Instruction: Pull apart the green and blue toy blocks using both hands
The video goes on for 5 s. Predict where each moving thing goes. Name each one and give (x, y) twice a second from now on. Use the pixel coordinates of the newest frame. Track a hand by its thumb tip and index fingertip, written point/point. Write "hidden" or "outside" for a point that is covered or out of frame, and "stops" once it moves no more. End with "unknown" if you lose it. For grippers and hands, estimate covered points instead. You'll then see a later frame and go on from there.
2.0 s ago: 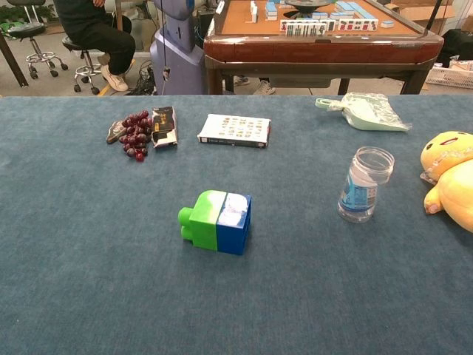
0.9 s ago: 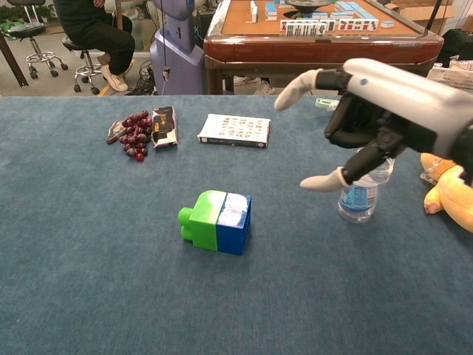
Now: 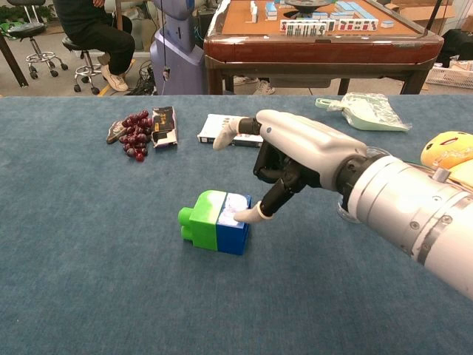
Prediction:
green toy block: (203, 220) (203, 220) (203, 220) (205, 219) (211, 216) (212, 216) stops
blue toy block: (233, 223) (233, 223) (233, 223) (234, 220) (239, 212) (239, 211) (239, 211) (239, 211) (239, 211) (240, 212) (241, 206)
right robot hand: (235, 217)/(216, 148) (230, 225)/(211, 157) (225, 232)/(208, 167) (225, 230)/(211, 169) (238, 218)/(227, 161) (247, 206)/(235, 157) (250, 213)/(235, 166) (248, 221)/(233, 177) (239, 223)/(227, 183) (242, 223)/(233, 187) (241, 219)/(232, 180)

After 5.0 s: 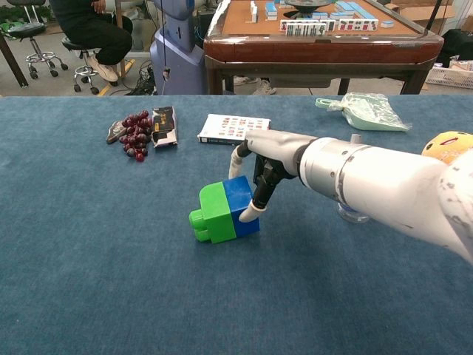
green toy block: (214, 213) (225, 172) (221, 143) (211, 121) (201, 112) (191, 115) (188, 118) (189, 124) (192, 127) (195, 126) (192, 130)
blue toy block: (241, 206) (256, 168) (254, 141) (248, 119) (239, 110) (228, 113) (224, 116) (224, 118) (223, 118) (225, 115) (226, 115)
left robot hand: outside outside (49, 134)/(76, 68) (109, 122)/(138, 54) (164, 140)/(186, 70) (188, 133)/(198, 72) (190, 131)/(197, 82) (191, 132)/(194, 89) (190, 135)/(192, 93) (190, 137)/(192, 93) (186, 142)/(187, 97)
right robot hand: (241, 219)/(232, 180) (256, 179)/(248, 139) (255, 150)/(246, 108) (248, 127)/(239, 85) (236, 117)/(231, 77) (226, 120)/(222, 80) (222, 123)/(218, 83) (221, 125)/(216, 85) (219, 126)/(214, 85) (220, 123)/(215, 83) (223, 123)/(219, 82)

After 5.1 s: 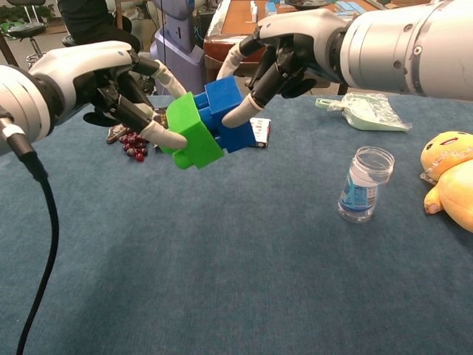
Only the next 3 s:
green toy block: (191, 131) (184, 135) (173, 153) (172, 186) (166, 251) stops
blue toy block: (226, 115) (228, 113) (249, 121) (259, 157) (272, 229) stops
left robot hand: (186, 143)/(186, 98) (180, 146)/(182, 103) (169, 164)/(171, 121) (163, 183)/(173, 126) (104, 165)/(112, 92) outside outside
right robot hand: (224, 123)/(220, 82) (228, 121)/(223, 80) (251, 129)/(245, 89) (261, 163)/(251, 126) (307, 125)/(292, 54) (445, 92)/(436, 11) outside

